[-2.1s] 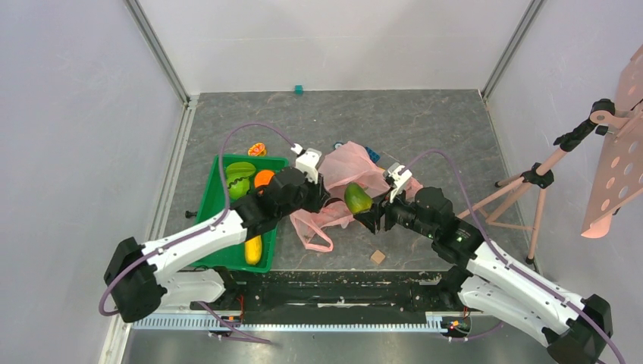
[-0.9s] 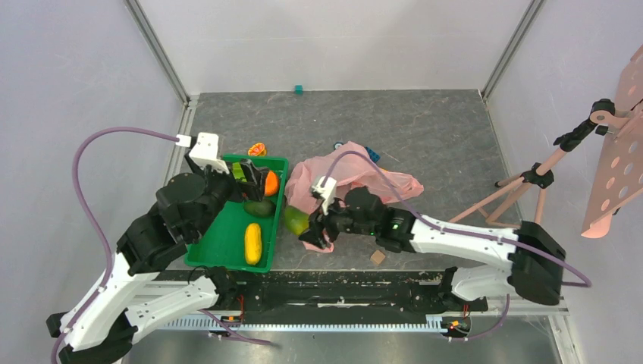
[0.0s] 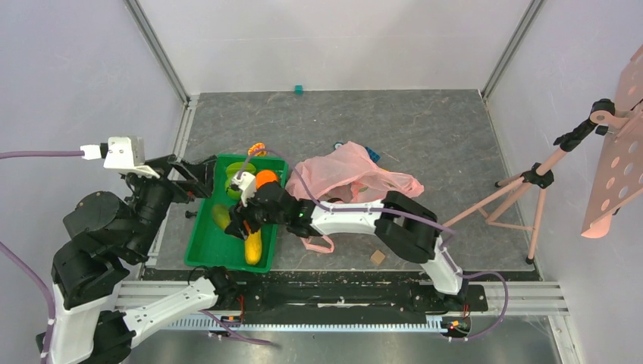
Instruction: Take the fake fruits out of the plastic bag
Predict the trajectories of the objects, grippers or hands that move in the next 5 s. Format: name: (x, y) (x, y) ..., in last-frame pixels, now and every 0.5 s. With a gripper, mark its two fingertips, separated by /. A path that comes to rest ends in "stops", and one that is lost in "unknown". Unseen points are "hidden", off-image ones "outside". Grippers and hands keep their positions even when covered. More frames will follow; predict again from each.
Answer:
green-orange mango: (223, 218) (221, 227) (225, 234) stops
robot's left gripper: (180, 153)/(217, 154) (179, 163)/(215, 166) (182, 164)/(218, 167) (189, 163)/(226, 166) (243, 157)/(278, 162) (287, 152)/(318, 159) (302, 153)/(327, 155) (310, 141)/(333, 141) (320, 150)/(340, 151) (331, 156)/(337, 156) (336, 164)/(337, 164)
robot's right gripper: (227, 230)/(237, 216) (223, 237)/(233, 223) (223, 242)/(236, 222) (239, 228)/(251, 205) (313, 228)/(326, 213) (343, 208)/(354, 201) (334, 191)/(344, 187) (326, 181)/(336, 177) (328, 180)/(343, 174) stops

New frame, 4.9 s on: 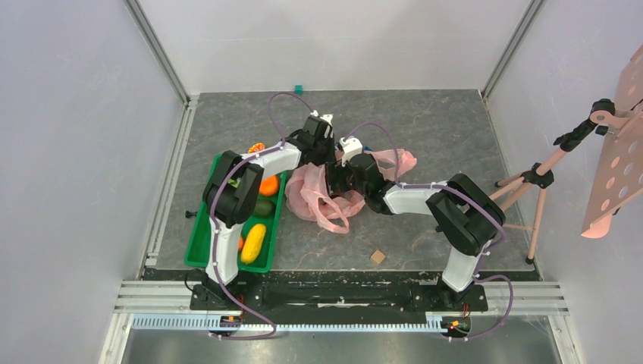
green lime: hidden hidden hidden (360, 187) (366, 192) (368, 197) (345, 203) (303, 210) (253, 214) (234, 215) hidden
robot's left gripper: (336, 163)/(337, 163) (338, 169)/(338, 169) (338, 167)/(338, 167) (334, 165)/(334, 165) (329, 161)/(338, 161) (308, 152)/(334, 152) (265, 161)/(294, 162) (224, 158)/(258, 157) (190, 168)/(226, 167) (185, 174)/(221, 173) (184, 176)/(220, 175)
robot's right gripper: (325, 178)/(345, 170) (324, 181)/(342, 174) (331, 182)/(347, 176) (345, 188)/(361, 180) (356, 193)/(373, 185) (359, 198)/(375, 190) (345, 206)/(358, 192) (293, 220)/(303, 201) (240, 228)/(246, 208) (222, 231)/(224, 212) (218, 228)/(221, 207)

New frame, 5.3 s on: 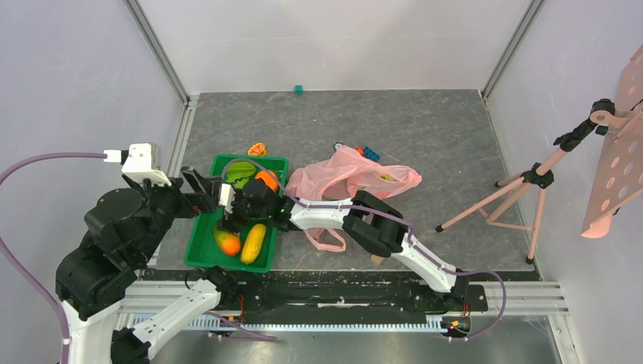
robot's left gripper: (186, 177)/(222, 176) (186, 177)/(222, 176) (182, 177)/(218, 175) (214, 172)/(247, 170) (267, 179)/(293, 174) (290, 181)/(312, 177) (295, 191)/(316, 189) (295, 194)/(316, 192) (295, 202)/(313, 200) stops
robot's right gripper: (218, 227)/(222, 203) (221, 228)/(226, 202) (219, 220)/(225, 190) (289, 200)/(305, 177) (346, 209)/(360, 198) (334, 202)/(344, 194) (344, 226)/(349, 222) (340, 225)/(351, 216) (330, 212)/(347, 202) (321, 206)/(339, 197) (323, 209)/(340, 201)

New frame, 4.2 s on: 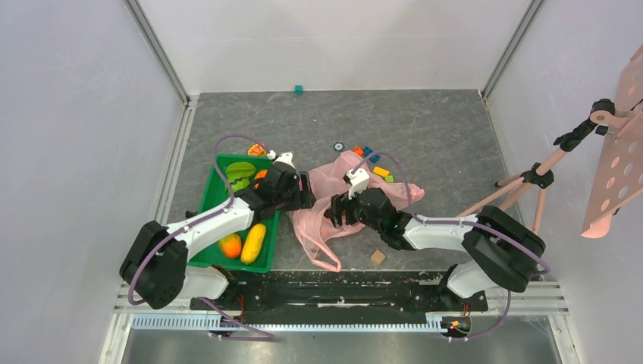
dark purple fruit: (333, 213) (333, 213) (333, 212) (338, 214) (344, 215) (325, 218) (269, 216) (220, 214) stops
robot's left gripper: (295, 202)/(315, 200) (295, 201)/(316, 199) (294, 203)/(315, 201) (293, 203)/(314, 201) (290, 196)/(312, 194) (267, 168)/(293, 166) (214, 171)/(245, 168) (166, 177)/(198, 173) (171, 180)/(204, 176) (174, 181)/(207, 177) (192, 180)/(226, 177)
robot's right gripper: (326, 210)/(344, 200) (321, 207)/(340, 198) (324, 208)/(339, 201) (332, 202)/(348, 194) (344, 215)/(358, 204) (325, 234)/(334, 216) (268, 239)/(274, 219) (212, 224)/(217, 205) (220, 224)/(225, 206) (224, 226)/(230, 203) (251, 214)/(261, 188)

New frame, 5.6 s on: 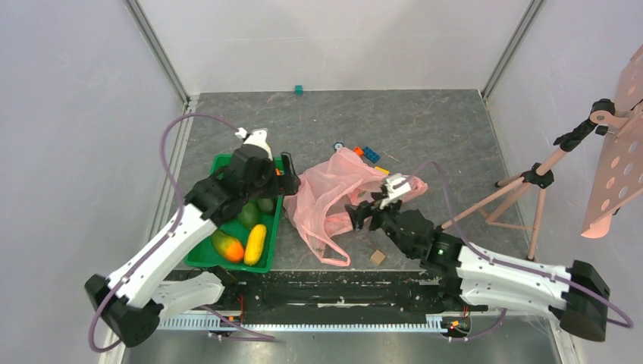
red apple: hidden hidden hidden (368, 207) hidden hidden hidden (349, 196) hidden (355, 192) (353, 202)
robot's left gripper: (271, 184)/(299, 181) (297, 191)/(323, 189) (321, 191)/(321, 191) (337, 177)/(337, 177) (330, 191)/(339, 192) (320, 186)/(337, 187) (320, 187)/(337, 187) (326, 188)/(337, 188) (326, 188)/(336, 187) (324, 189)/(334, 189) (320, 183)/(336, 183)
robot's right gripper: (346, 205)/(369, 193) (360, 211)/(384, 203) (360, 213)/(384, 204) (359, 217)/(381, 207) (359, 222)/(377, 215) (351, 216)/(366, 210) (345, 199)/(363, 194) (339, 187)/(360, 181) (342, 188)/(362, 183) (345, 187)/(364, 182) (347, 204)/(361, 194)

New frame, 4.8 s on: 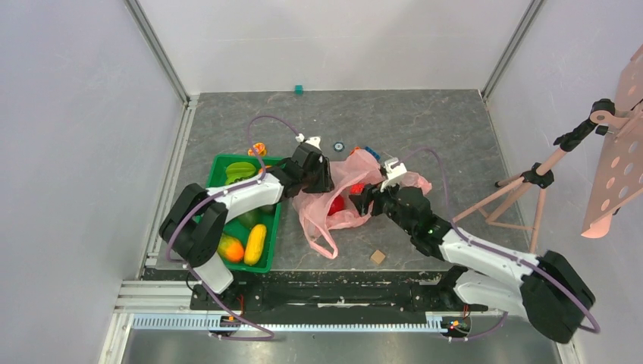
red apple: (359, 193) (341, 221) (296, 225) (251, 228) (233, 228) stops
robot's left gripper: (322, 186)/(333, 186) (312, 177)/(337, 177) (266, 156)/(296, 153) (191, 158)/(226, 151) (176, 168)/(211, 158) (178, 170)/(213, 161) (198, 168)/(233, 162) (264, 168)/(294, 167) (304, 175)/(331, 177) (313, 188)/(331, 189) (323, 195)/(325, 195)
robot's right gripper: (350, 195)/(367, 187) (333, 231)/(340, 214) (297, 254)/(301, 233) (246, 247)/(252, 226) (228, 239)/(235, 219) (231, 234)/(240, 211) (262, 223)/(274, 198) (341, 221)/(356, 209) (357, 227)/(370, 219) (352, 222)/(367, 213) (338, 219)/(355, 207)

